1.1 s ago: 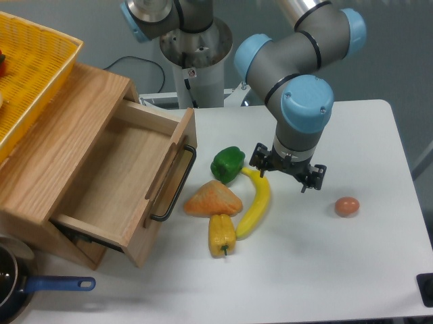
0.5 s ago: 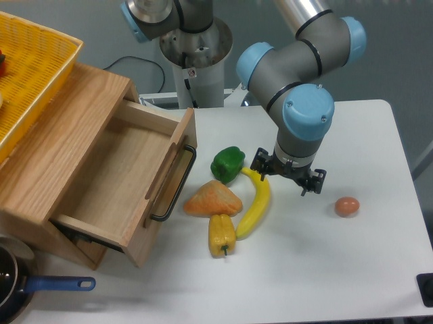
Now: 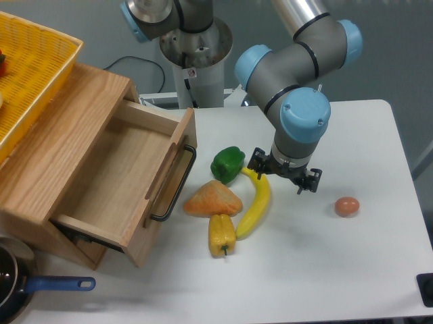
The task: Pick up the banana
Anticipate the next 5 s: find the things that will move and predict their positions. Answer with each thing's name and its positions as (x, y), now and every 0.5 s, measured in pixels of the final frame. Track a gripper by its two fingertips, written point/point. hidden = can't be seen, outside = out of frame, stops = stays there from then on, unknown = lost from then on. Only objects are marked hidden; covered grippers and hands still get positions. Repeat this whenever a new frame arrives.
gripper: (297, 189)/(261, 176) (291, 196)/(256, 183) (292, 204)/(257, 190) (290, 213)/(256, 198) (286, 213)/(253, 199) (282, 215)/(250, 201) (280, 219)/(249, 204) (277, 220)/(246, 205) (274, 221)/(243, 206) (276, 217)/(245, 202) (274, 216)/(246, 203)

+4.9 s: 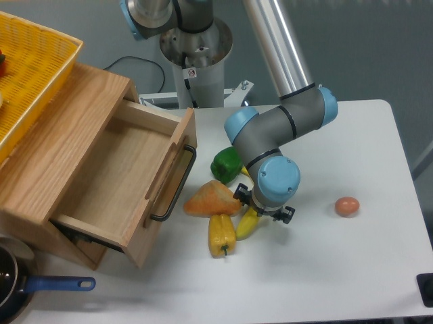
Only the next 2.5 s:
yellow banana: (257, 203) (257, 204) (258, 205) (262, 206) (272, 203) (276, 196)
gripper: (275, 217)/(245, 202) (271, 215)/(249, 205) (265, 214)/(253, 208) (265, 215)/(257, 210) (280, 216)/(271, 211) (284, 200)/(275, 195)

